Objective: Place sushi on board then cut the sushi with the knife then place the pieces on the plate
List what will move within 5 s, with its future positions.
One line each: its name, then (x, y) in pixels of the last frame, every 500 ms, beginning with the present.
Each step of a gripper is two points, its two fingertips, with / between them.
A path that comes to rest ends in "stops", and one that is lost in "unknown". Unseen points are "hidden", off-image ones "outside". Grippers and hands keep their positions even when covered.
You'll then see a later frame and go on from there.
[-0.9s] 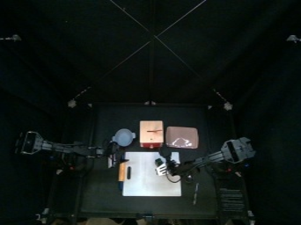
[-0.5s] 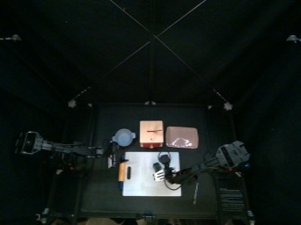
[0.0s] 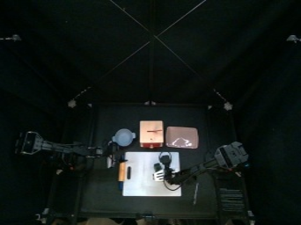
robot's left gripper: (126, 150)/(125, 161) (125, 150)/(125, 160) (124, 149)/(124, 160) (124, 147)/(123, 158) (123, 146)/(124, 156) (123, 144)/(124, 155) stops
robot's right gripper: (158, 172)/(166, 171) (154, 174)/(164, 172) (158, 168)/(168, 165) (160, 166)/(169, 160) (163, 158)/(170, 151) (166, 146)/(170, 139) (163, 136)/(167, 128) (162, 133)/(164, 124) (161, 134)/(163, 125) (158, 137)/(159, 127) (158, 137)/(159, 127)

